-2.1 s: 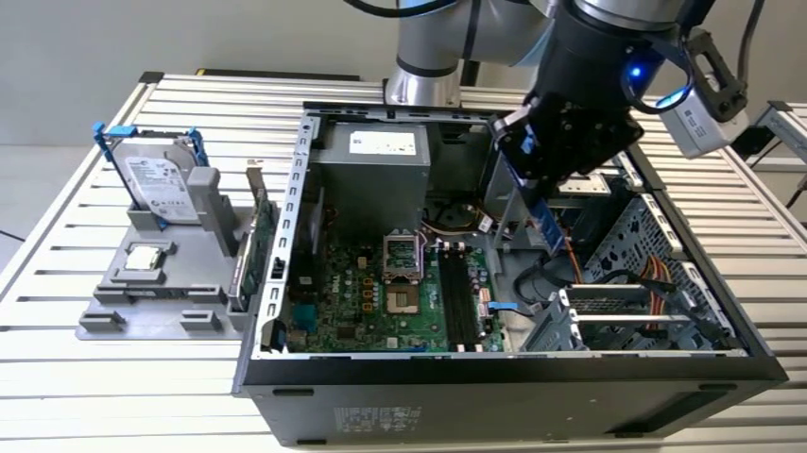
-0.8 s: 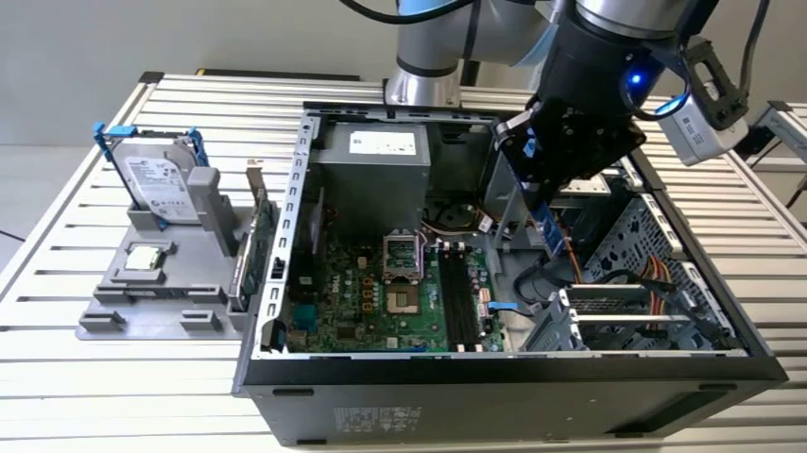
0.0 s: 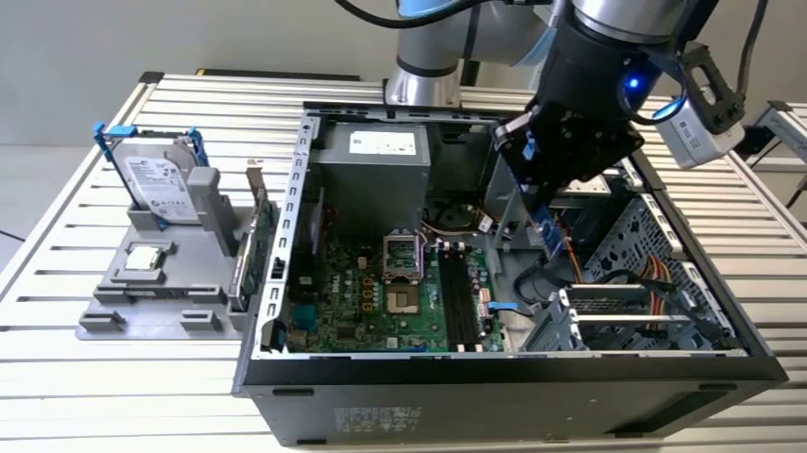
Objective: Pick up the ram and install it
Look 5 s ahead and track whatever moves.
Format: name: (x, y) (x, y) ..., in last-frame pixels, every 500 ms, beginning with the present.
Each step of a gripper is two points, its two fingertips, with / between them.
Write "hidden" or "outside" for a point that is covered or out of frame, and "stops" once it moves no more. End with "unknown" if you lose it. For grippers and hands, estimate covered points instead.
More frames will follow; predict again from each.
blue RAM stick: (531, 206) (530, 208) (530, 210) (530, 212) (531, 213) (531, 215) (532, 217) (533, 219) stops
gripper: (534, 206)/(534, 206) (533, 208)/(533, 208) (532, 210)/(532, 210) (532, 212)/(532, 212) (532, 214)/(532, 214) (533, 215)/(533, 215) (535, 216)/(535, 216) (536, 218)/(536, 218) (534, 222)/(534, 222) stops

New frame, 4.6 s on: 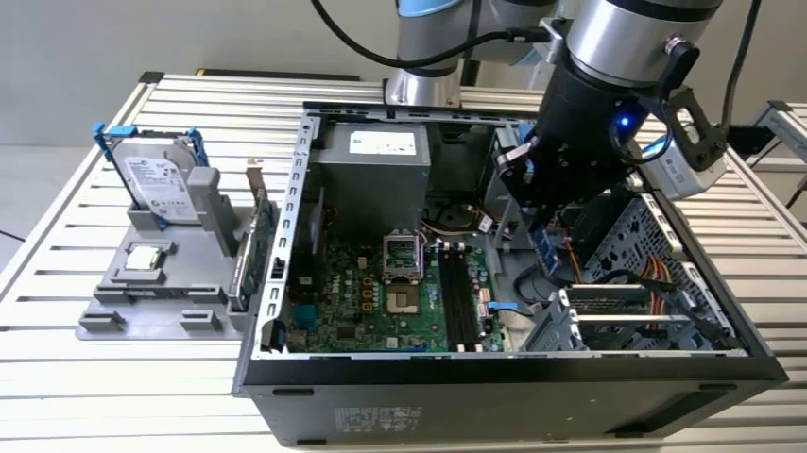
blue RAM stick: (535, 223) (535, 224) (534, 225) (532, 226) (530, 230) (529, 233) (528, 235) (526, 237) (523, 238) (519, 239) (516, 240)
gripper: (533, 225)/(533, 225) (533, 226)/(533, 226) (533, 226)/(533, 226) (531, 228)/(531, 228) (530, 231)/(530, 231) (529, 235)/(529, 235) (527, 238)/(527, 238) (527, 239)/(527, 239) (524, 240)/(524, 240) (519, 241)/(519, 241) (516, 242)/(516, 242)

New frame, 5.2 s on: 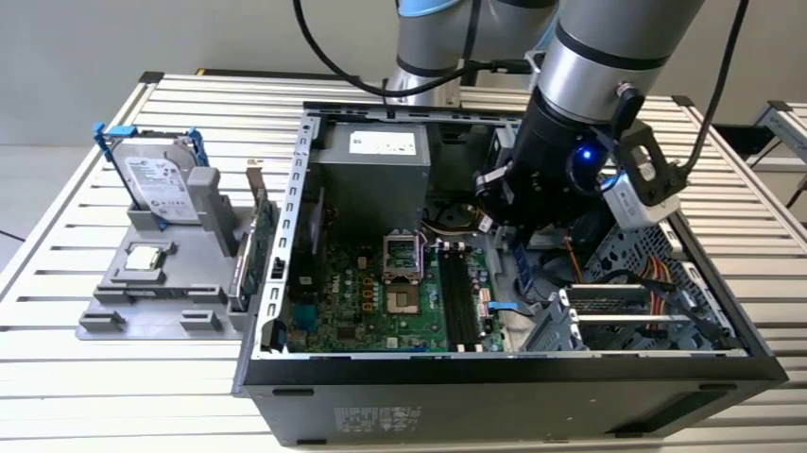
blue RAM stick: (514, 240) (514, 241) (513, 242) (512, 243) (511, 246) (508, 249) (507, 253) (506, 256) stops
gripper: (516, 243)/(516, 243) (514, 244)/(514, 244) (514, 246)/(514, 246) (514, 246)/(514, 246) (512, 249)/(512, 249) (509, 254)/(509, 254) (508, 256)/(508, 256) (506, 259)/(506, 259) stops

